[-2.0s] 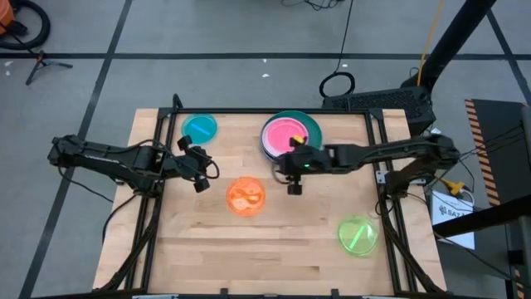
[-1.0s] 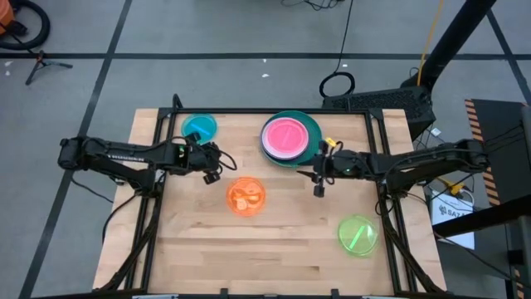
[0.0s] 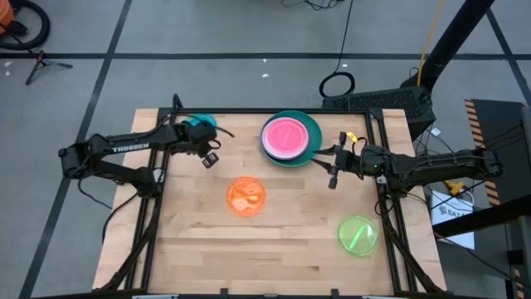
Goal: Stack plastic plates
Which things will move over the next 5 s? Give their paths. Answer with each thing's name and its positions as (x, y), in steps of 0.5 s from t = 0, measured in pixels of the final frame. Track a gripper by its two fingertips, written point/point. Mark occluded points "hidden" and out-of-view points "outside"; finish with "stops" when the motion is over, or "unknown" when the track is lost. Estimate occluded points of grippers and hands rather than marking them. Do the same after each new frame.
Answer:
translucent blue plate: (199, 129) (199, 129) (199, 129) (199, 129) (200, 129) (202, 130) (205, 130) (216, 134) (239, 138) (267, 136) (281, 136)
robot's left gripper: (207, 144)/(209, 147) (209, 142)/(211, 144) (207, 136)/(209, 138) (207, 137)/(208, 137) (206, 137)/(210, 141) (207, 139)/(211, 142) (210, 141)/(210, 141) (216, 144)/(216, 144) (237, 164)/(237, 164) (261, 158)/(261, 158) (279, 149)/(279, 150)
robot's right gripper: (311, 158)/(312, 152) (311, 158)/(312, 152) (311, 158)/(312, 152) (311, 158)/(312, 152) (311, 158)/(312, 152) (311, 157)/(312, 151) (311, 156)/(313, 150) (311, 156)/(313, 150) (311, 161)/(312, 155) (311, 170)/(311, 164) (312, 178)/(312, 172)

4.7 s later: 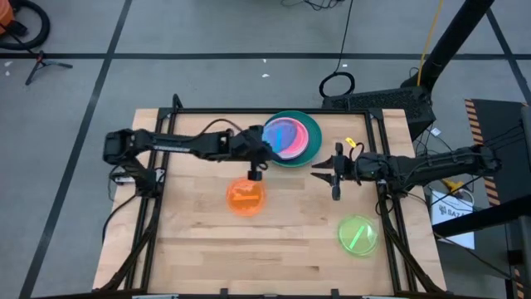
translucent green plate: (358, 236) (358, 236) (358, 236) (358, 236) (358, 236) (358, 236) (358, 236) (358, 236) (358, 236) (350, 236) (340, 236)
robot's left gripper: (272, 154)/(272, 154) (279, 149)/(279, 149) (281, 149)/(281, 153) (277, 150)/(277, 155) (271, 156)/(271, 162) (255, 158)/(256, 164) (237, 160)/(237, 166) (230, 165)/(230, 171) stops
robot's right gripper: (311, 172)/(312, 167) (312, 180)/(312, 174) (312, 180)/(312, 174) (312, 180)/(312, 174) (312, 179)/(312, 174) (303, 182)/(304, 177) (309, 212)/(310, 206) (343, 225)/(342, 220) (344, 224)/(341, 219) stops

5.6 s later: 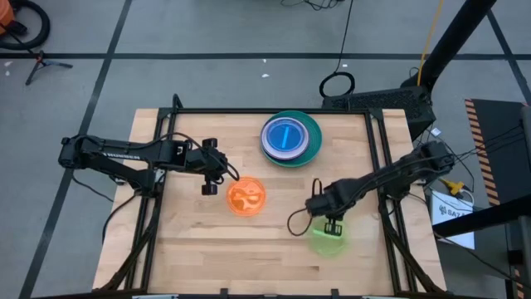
translucent green plate: (329, 237) (295, 207) (286, 141) (293, 126) (290, 130) (288, 133) stops
robot's left gripper: (226, 166)/(226, 172) (226, 166)/(226, 172) (226, 166)/(226, 172) (226, 166)/(226, 172) (226, 166)/(226, 172) (226, 166)/(226, 171) (228, 166)/(229, 172) (230, 176)/(230, 181) (234, 183)/(234, 188) (237, 178)/(238, 184) (234, 174)/(237, 185)
robot's right gripper: (335, 214)/(335, 214) (311, 190)/(311, 190) (305, 144)/(305, 144) (312, 123)/(312, 123) (310, 124)/(313, 123) (305, 128)/(310, 125) (285, 134)/(285, 134) (267, 154)/(267, 154) (286, 168)/(286, 168) (309, 162)/(309, 162) (309, 162)/(309, 162)

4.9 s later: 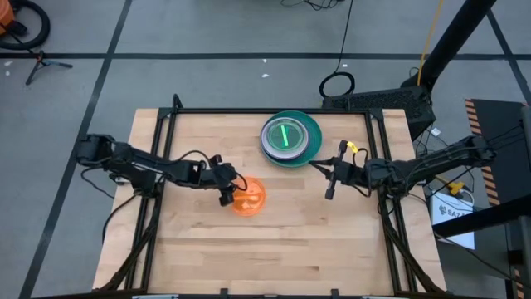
translucent orange plate: (246, 196) (246, 196) (246, 195) (246, 194) (247, 195) (248, 191) (256, 167) (268, 133) (279, 126) stops
robot's left gripper: (235, 175)/(238, 186) (235, 174)/(239, 184) (236, 176)/(239, 185) (237, 178)/(238, 181) (239, 179)/(239, 179) (238, 176)/(238, 176) (245, 152)/(245, 152) (253, 120)/(253, 120) (267, 111)/(267, 111) (269, 114)/(270, 115) (270, 114)/(271, 115)

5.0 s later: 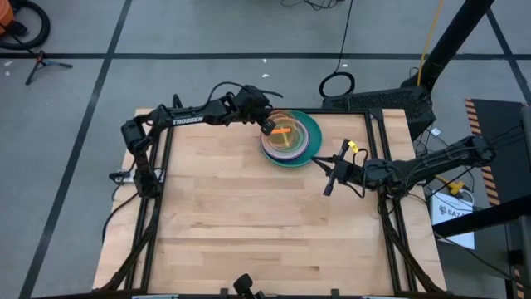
robot's left gripper: (270, 114)/(271, 115) (271, 116)/(273, 118) (268, 120)/(272, 127) (254, 126)/(256, 134) (257, 132)/(259, 139) (259, 133)/(262, 141) (264, 130)/(268, 137) (266, 137)/(269, 145) (257, 154)/(258, 163) (234, 166)/(234, 176) (214, 160)/(215, 168)
robot's right gripper: (311, 158)/(311, 158) (311, 158)/(311, 158) (311, 158)/(311, 158) (311, 158)/(311, 158) (311, 158)/(311, 158) (311, 157)/(311, 157) (311, 157)/(311, 157) (311, 159)/(311, 159) (317, 167)/(317, 167) (328, 166)/(328, 166) (329, 164)/(329, 164)

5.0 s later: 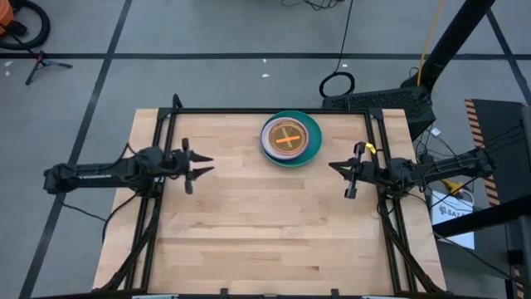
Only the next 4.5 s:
robot's left gripper: (214, 160)/(215, 168) (203, 166)/(203, 167) (207, 178)/(207, 178) stops
robot's right gripper: (329, 164)/(329, 164) (328, 166)/(328, 166) (332, 171)/(332, 171) (344, 166)/(344, 166) (333, 176)/(333, 176) stops

